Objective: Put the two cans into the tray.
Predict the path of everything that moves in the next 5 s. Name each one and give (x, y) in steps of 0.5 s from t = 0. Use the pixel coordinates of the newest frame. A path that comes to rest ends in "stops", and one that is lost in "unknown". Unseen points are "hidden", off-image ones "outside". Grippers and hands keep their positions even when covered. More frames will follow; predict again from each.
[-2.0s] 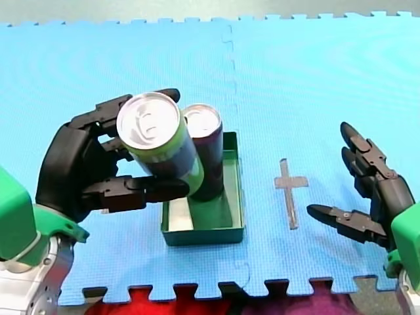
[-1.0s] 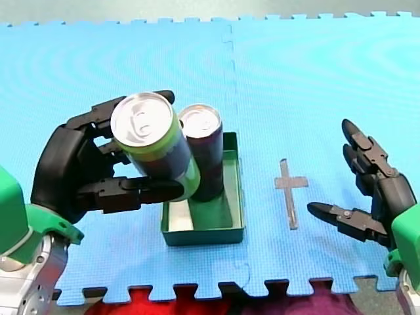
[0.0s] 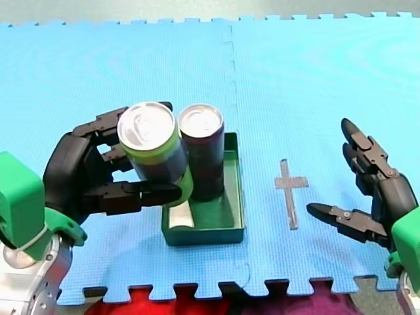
green drink can: (157, 155) (157, 156) (157, 159) (161, 169) (169, 175) (179, 180) (181, 183) (180, 184) (180, 186) (175, 188) (175, 188)
dark purple drink can: (203, 153) (203, 153) (203, 153) (203, 153) (207, 152) (213, 150) (213, 151) (213, 152) (212, 151) (209, 154) (211, 154)
robot's left hand: (182, 160) (182, 162) (181, 164) (183, 176) (191, 182) (198, 184) (202, 187) (202, 188) (201, 191) (195, 196) (197, 195)

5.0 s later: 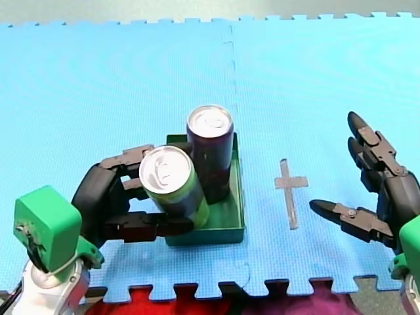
green drink can: (175, 188) (177, 192) (178, 195) (181, 196) (185, 188) (184, 188) (185, 188) (186, 189) (180, 189) stops
dark purple drink can: (211, 154) (209, 155) (208, 155) (208, 154) (209, 149) (205, 147) (205, 147) (205, 149) (201, 152) stops
robot's left hand: (197, 195) (197, 194) (191, 204) (195, 208) (189, 204) (187, 206) (187, 207) (181, 206) (162, 194) (161, 194) (142, 188)

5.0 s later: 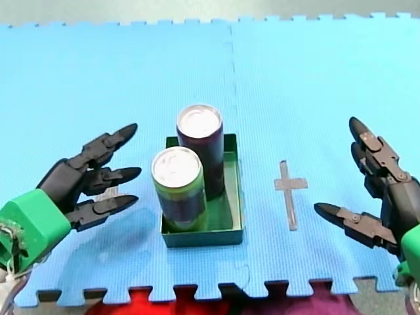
robot's left hand: (142, 188) (122, 164) (115, 152) (114, 151) (109, 151) (107, 151) (109, 155) (111, 157) (83, 165) (67, 173) (59, 177)
robot's right hand: (332, 173) (326, 171) (297, 168) (287, 166) (294, 166) (298, 166) (303, 167) (310, 168) (334, 173) (345, 175) (348, 176)

